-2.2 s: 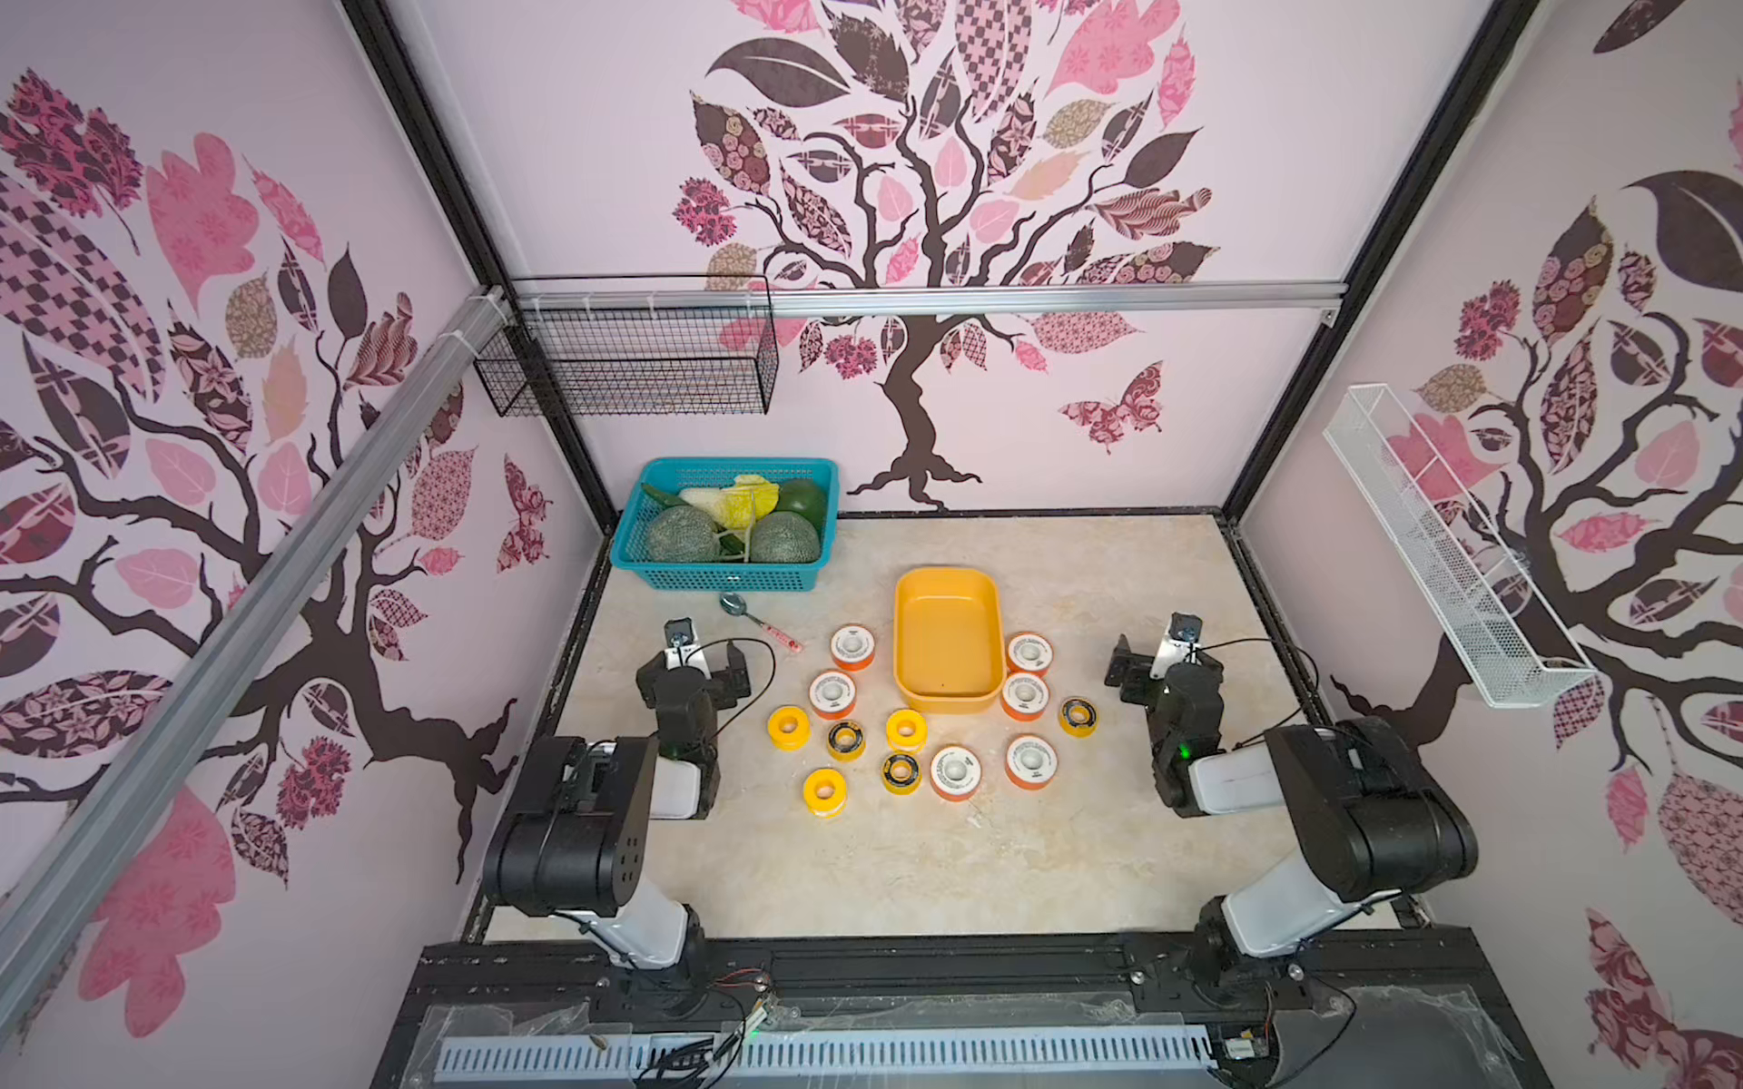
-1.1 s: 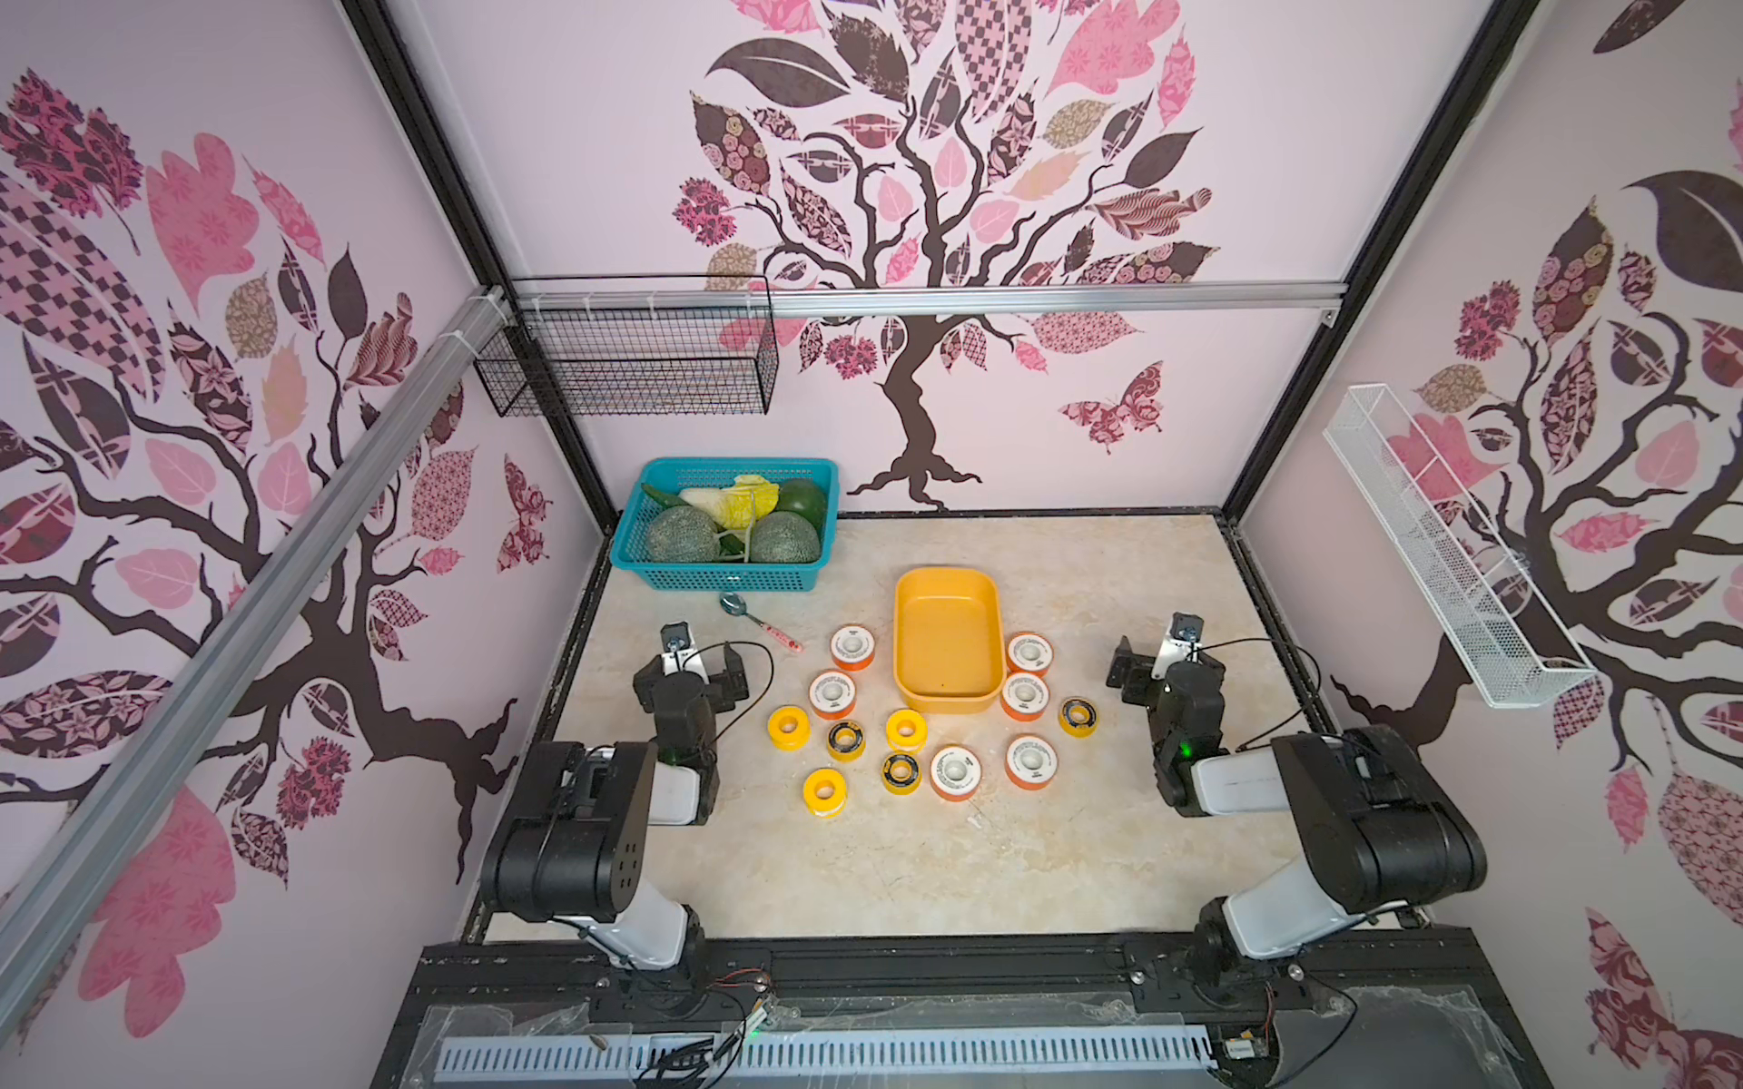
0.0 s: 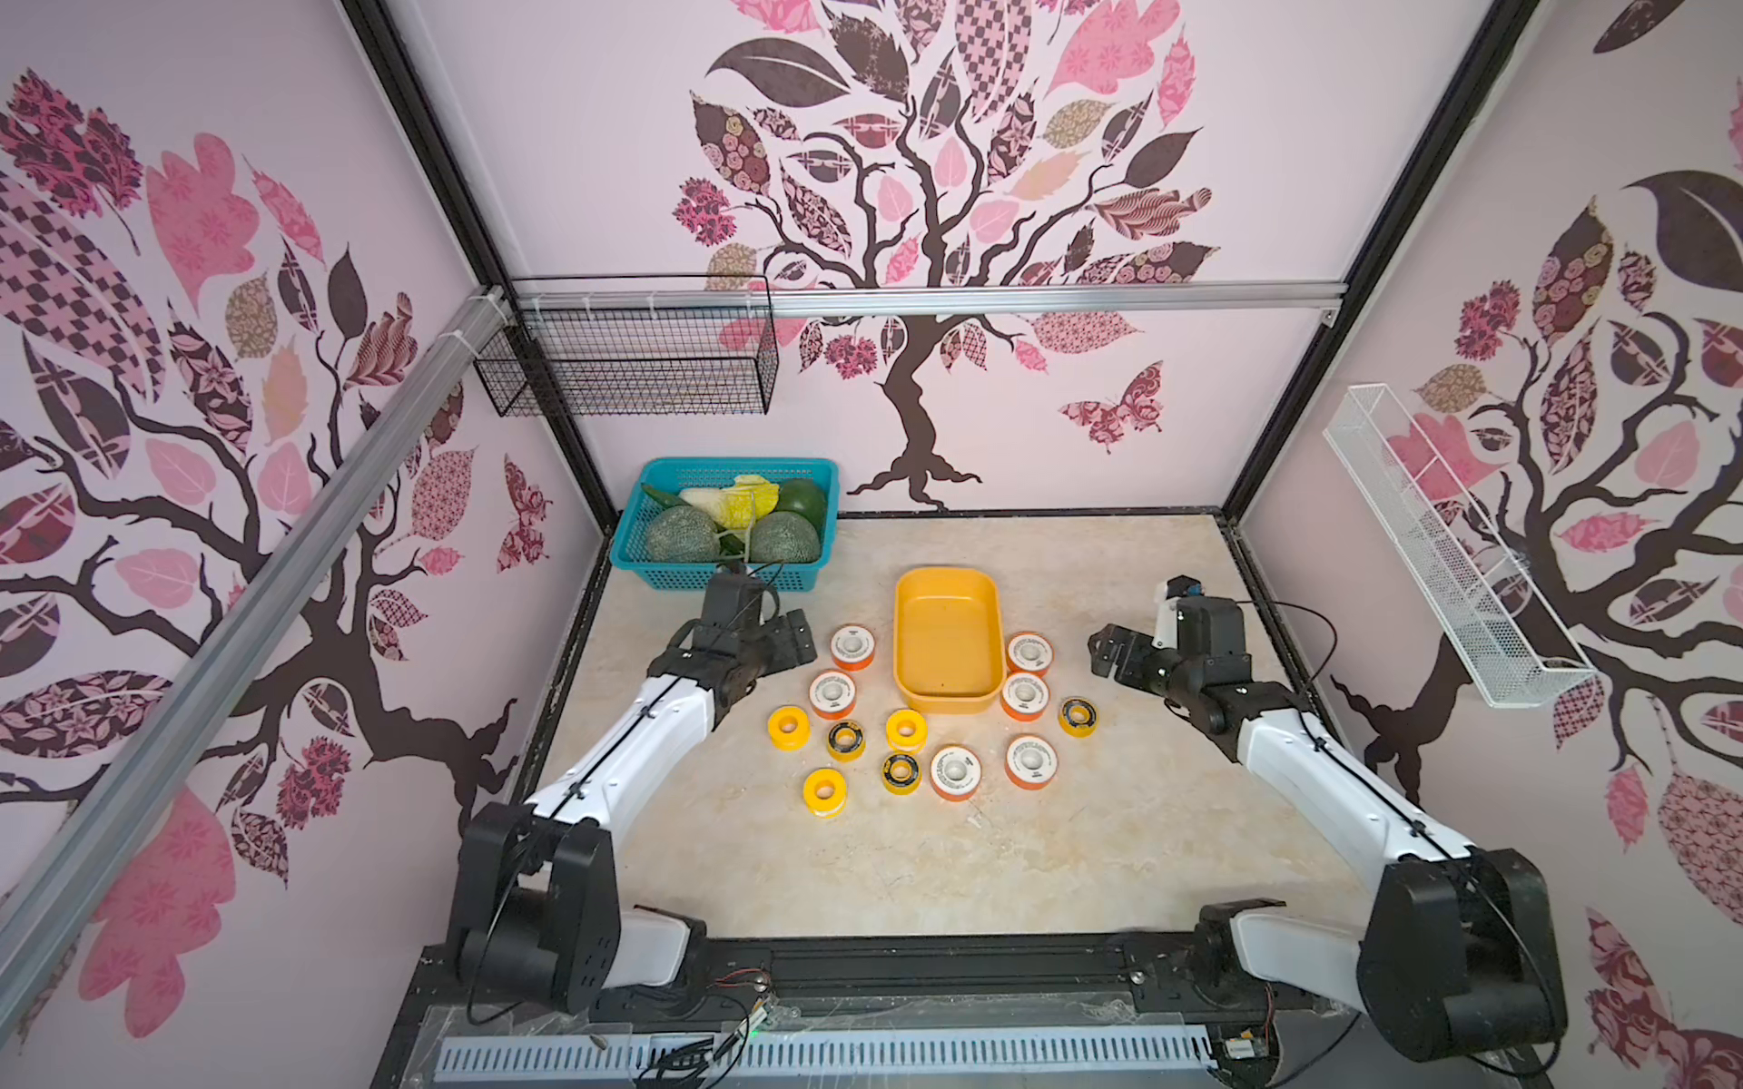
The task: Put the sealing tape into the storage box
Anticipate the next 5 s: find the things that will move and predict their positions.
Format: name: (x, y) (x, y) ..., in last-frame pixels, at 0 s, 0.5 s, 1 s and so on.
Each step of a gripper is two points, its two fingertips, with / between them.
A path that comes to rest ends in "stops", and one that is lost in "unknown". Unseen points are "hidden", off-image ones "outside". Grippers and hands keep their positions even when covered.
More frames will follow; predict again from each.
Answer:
orange and white tape roll: (853, 648) (853, 648) (853, 648) (853, 648) (849, 648) (846, 645) (844, 643) hidden hidden hidden (920, 602)
robot's left gripper: (753, 647)/(810, 631) (822, 637)/(877, 640) (825, 639)/(881, 646) (825, 641)/(877, 648) (826, 645)/(872, 652) (827, 641)/(870, 648) (815, 614)/(858, 621) (842, 578)/(887, 585) (872, 580)/(916, 587) (878, 589)/(921, 596) (900, 591)/(943, 600)
robot's right gripper: (1091, 641)/(1149, 659) (1082, 653)/(1137, 672) (1082, 654)/(1137, 673) (1082, 653)/(1137, 673) (1082, 654)/(1136, 673) (1080, 656)/(1134, 675) (1079, 656)/(1132, 676) (1058, 662)/(1102, 679) (1006, 632)/(1017, 637) (994, 632)/(999, 634) (990, 635)/(995, 638)

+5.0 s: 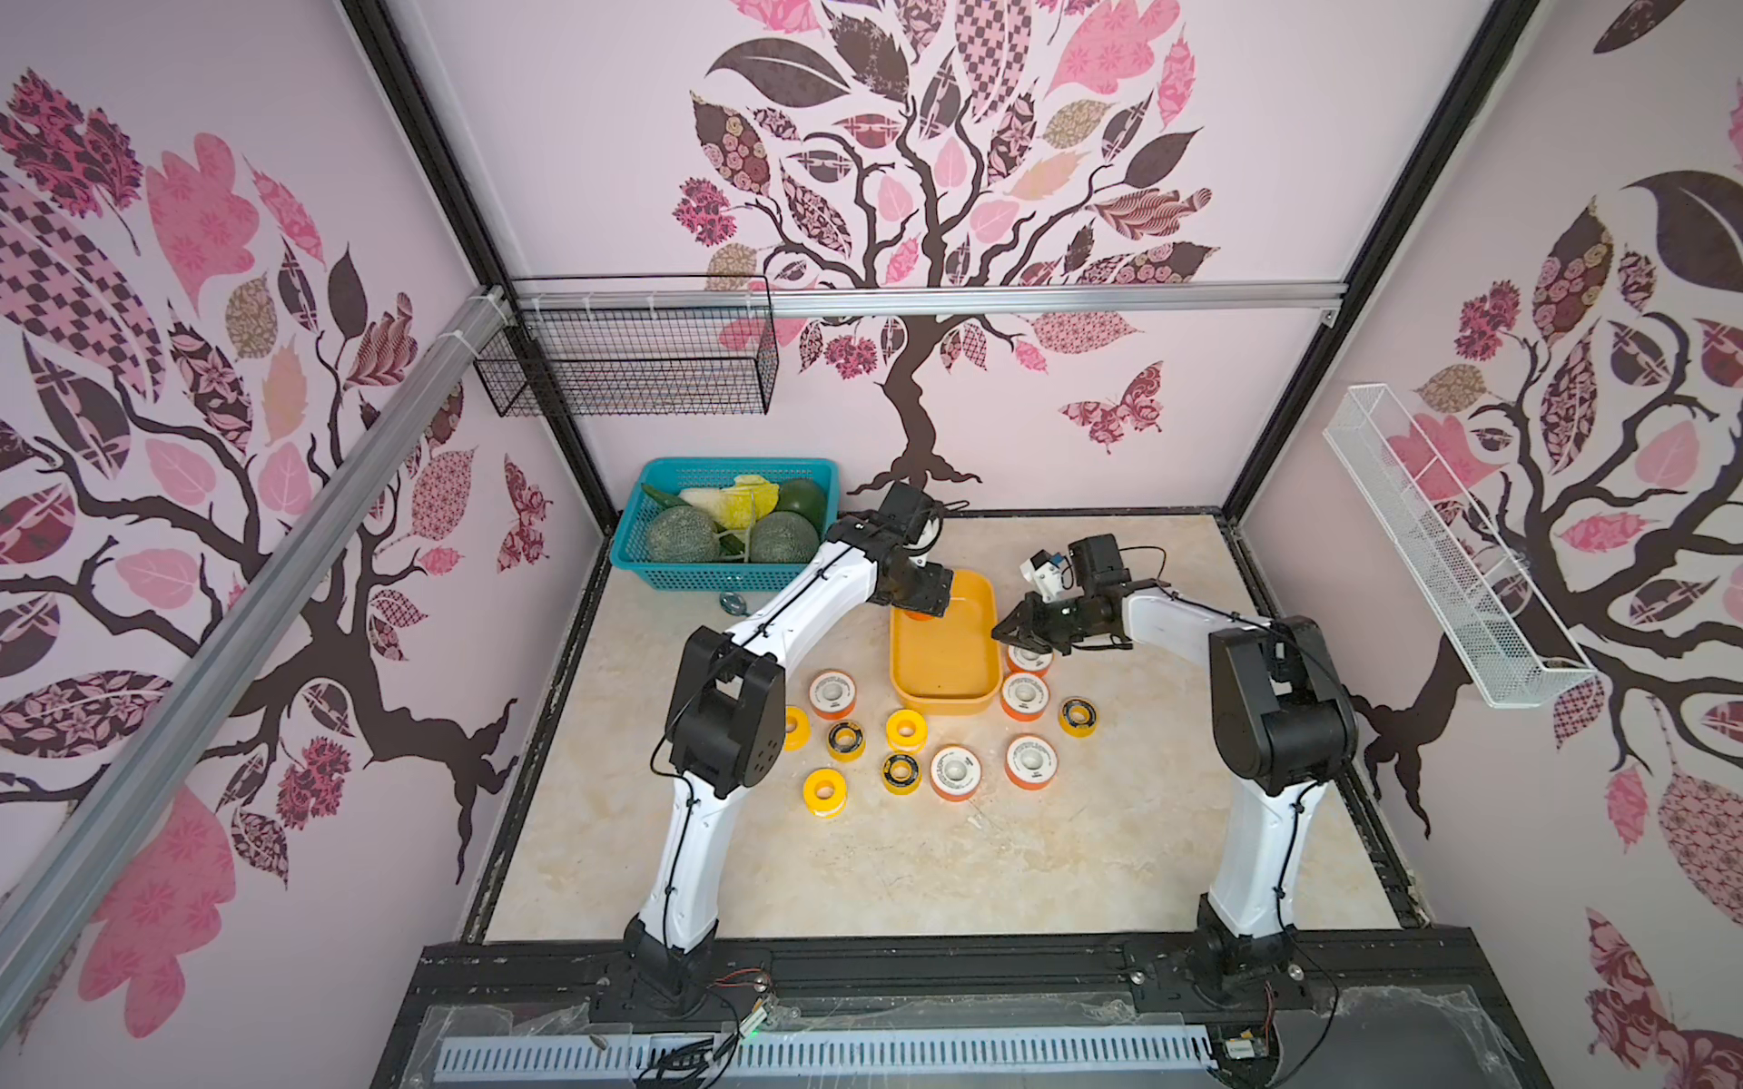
robot's left gripper: (900, 591)/(943, 600) (912, 607)/(953, 616) (913, 607)/(954, 616) (910, 614)/(960, 623) (923, 605)/(939, 608) (933, 614)/(935, 614) (936, 622)/(938, 622) (943, 618)/(946, 619) (934, 606)/(950, 607) (898, 585)/(936, 589) (816, 626)/(864, 625)
robot's right gripper: (990, 635)/(995, 638) (984, 639)/(988, 641) (978, 646)/(982, 648) (976, 646)/(980, 648) (976, 646)/(980, 648) (976, 646)/(980, 648) (975, 646)/(980, 648) (975, 646)/(980, 649) (977, 638)/(988, 645) (1011, 617)/(1028, 624) (1030, 636)/(1055, 643)

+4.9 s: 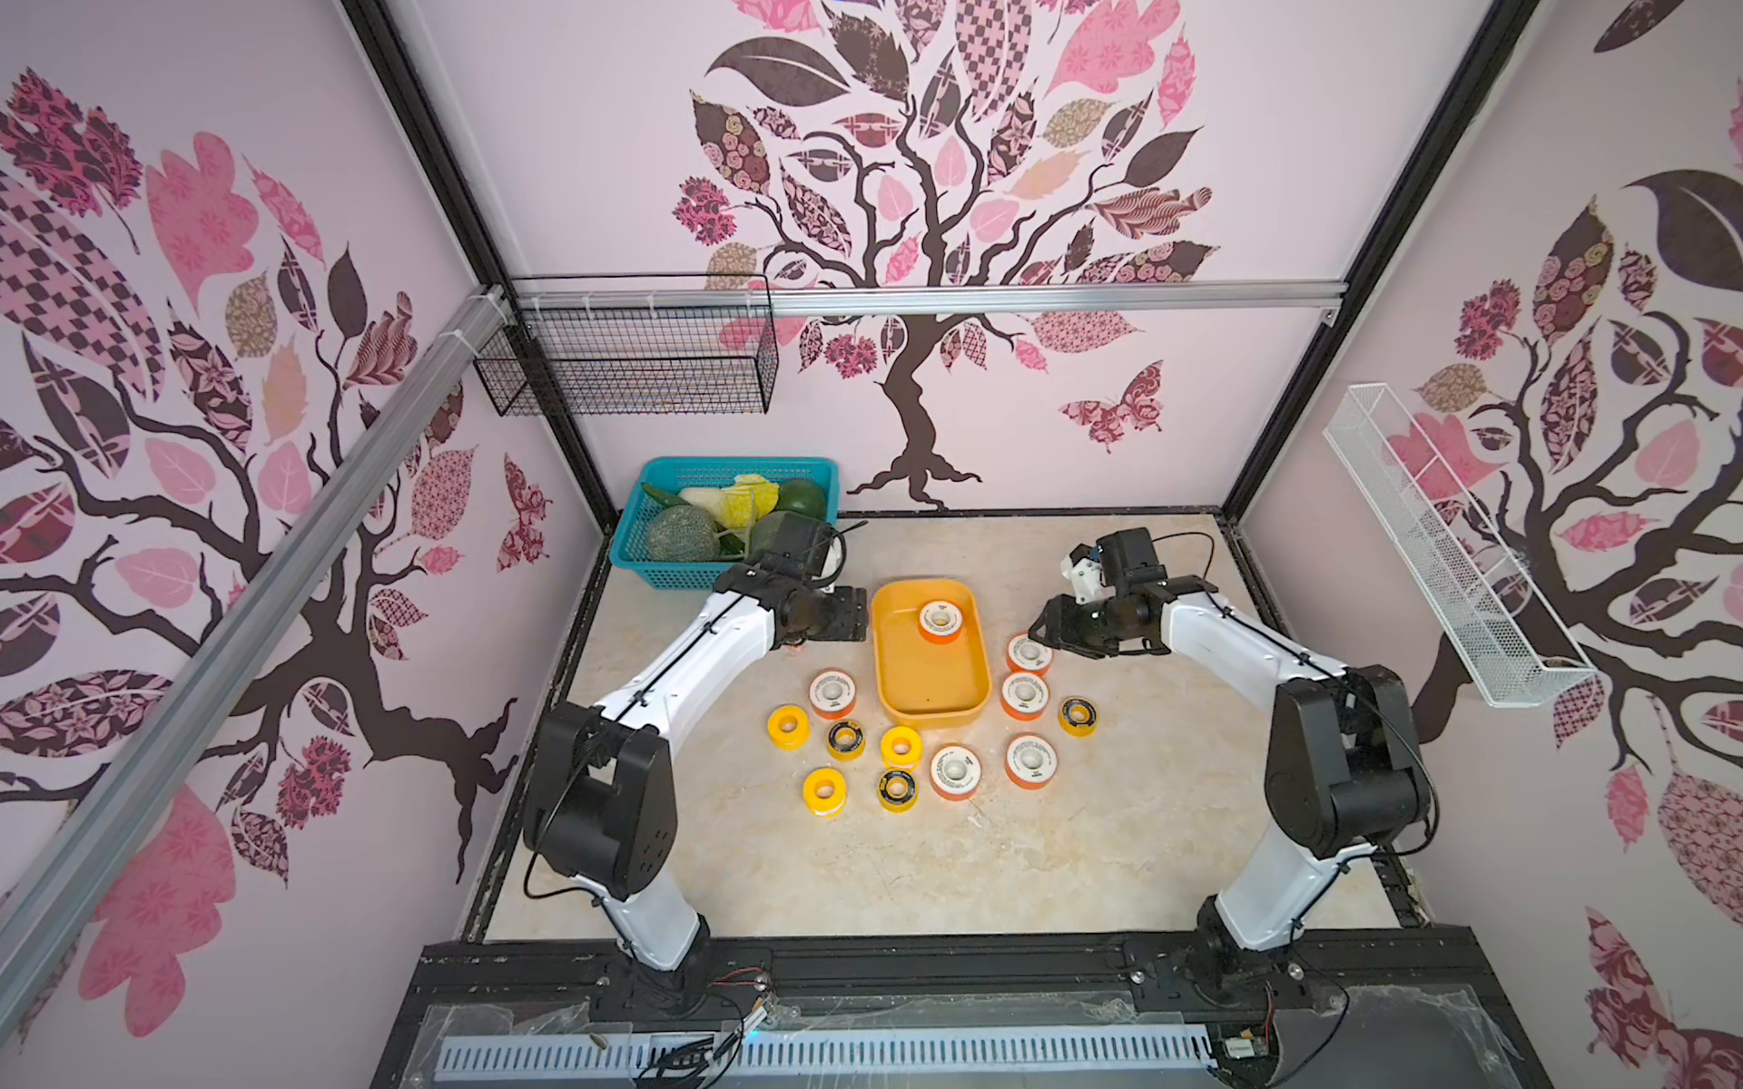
orange and white tape roll: (1029, 653) (1029, 653) (1029, 653) (1029, 653) (1029, 653) (1025, 647) (1018, 636) (999, 628) (965, 626) (941, 630) (941, 641)
robot's left gripper: (820, 620)/(867, 620) (815, 636)/(863, 634) (815, 637)/(864, 635) (815, 637)/(864, 635) (816, 637)/(864, 635) (816, 637)/(865, 635) (839, 654)/(881, 650) (861, 664)/(882, 660) stops
robot's right gripper: (1029, 634)/(1052, 641) (1027, 643)/(1066, 648) (1010, 645)/(1052, 644) (1007, 652)/(1055, 649) (1003, 654)/(1050, 649) (1007, 657)/(1050, 652) (1006, 639)/(1048, 635) (981, 627)/(1020, 627) (941, 622)/(979, 615) (921, 638)/(958, 624) (926, 653)/(963, 635)

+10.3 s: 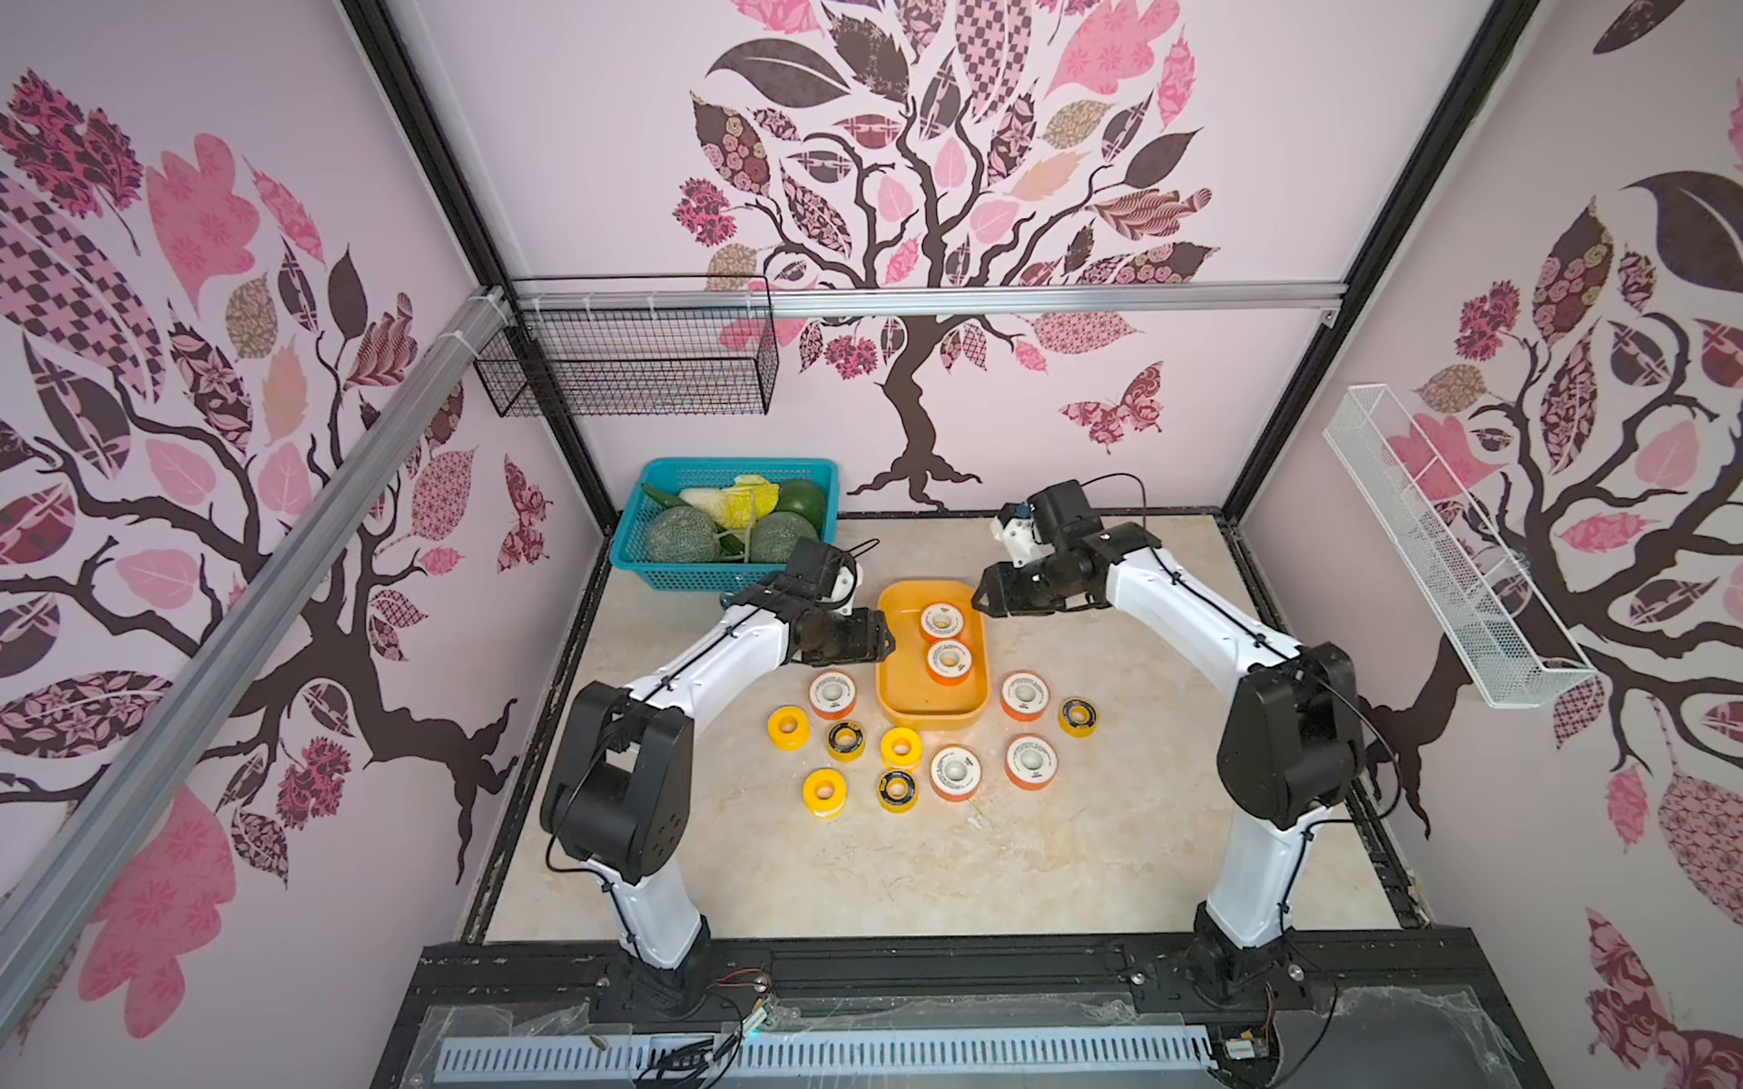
orange and white tape roll: (831, 694) (831, 694) (831, 694) (831, 694) (832, 694) (832, 692) (831, 681) (861, 662) (907, 662) (926, 675) (932, 686)
robot's left gripper: (855, 649)/(894, 645) (801, 656)/(851, 652) (792, 685)/(849, 685) (804, 689)/(858, 693) (810, 691)/(861, 696) (813, 692)/(858, 696) (804, 673)/(850, 678) (840, 654)/(887, 663) (888, 651)/(933, 663) (906, 668)/(949, 681) (914, 678)/(956, 693)
robot's right gripper: (971, 605)/(998, 604) (1012, 626)/(1039, 632) (1031, 628)/(1057, 636) (1030, 631)/(1056, 639) (1026, 635)/(1052, 644) (1023, 637)/(1049, 646) (988, 645)/(1011, 652) (982, 649)/(993, 652) stops

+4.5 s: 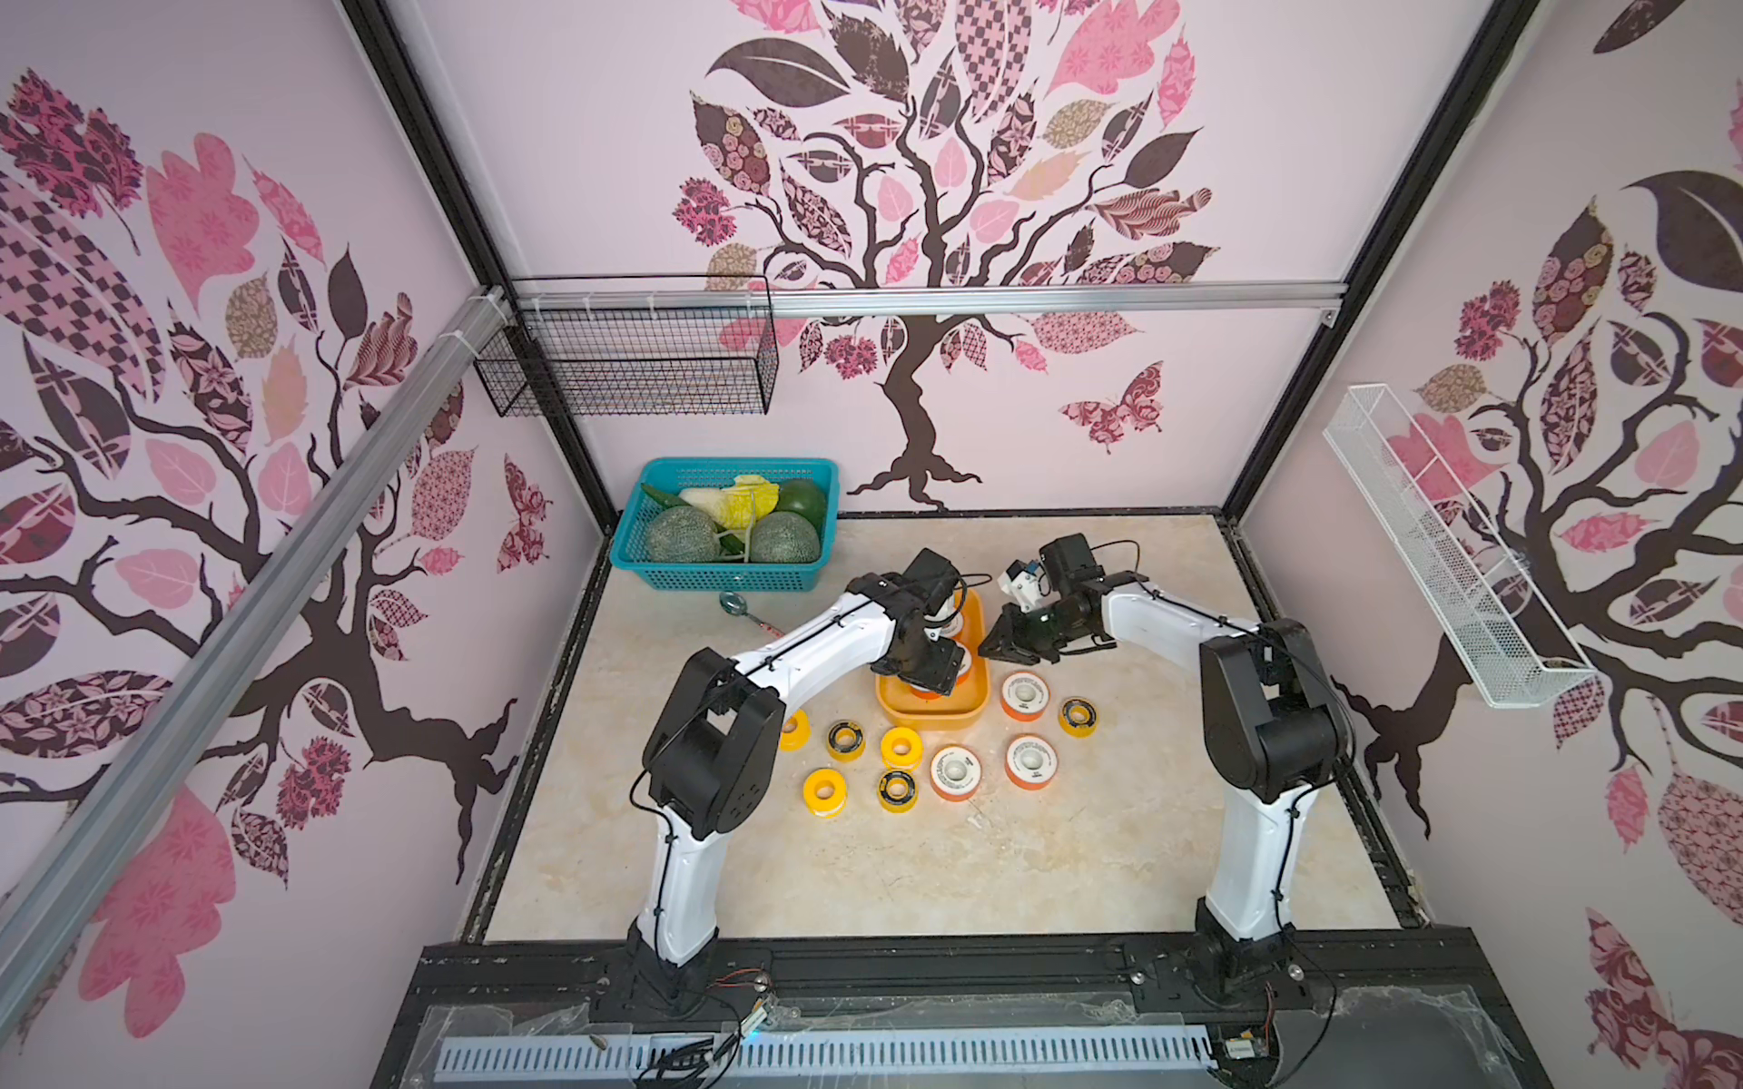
robot's left gripper: (906, 668)/(949, 681) (914, 678)/(956, 693) (921, 682)/(963, 698) (924, 687)/(967, 704) (924, 679)/(973, 699) (909, 670)/(933, 677) (907, 687)/(917, 691) (912, 694)/(923, 698) (902, 664)/(929, 673) (852, 631)/(895, 638) (799, 646)/(850, 645)
robot's right gripper: (978, 652)/(984, 654) (977, 652)/(983, 654) (977, 653)/(983, 654) (977, 652)/(982, 654) (977, 652)/(982, 654) (977, 652)/(982, 654) (977, 652)/(982, 654) (977, 653)/(983, 654) (979, 648)/(990, 651) (1012, 613)/(1031, 619) (1043, 645)/(1067, 650)

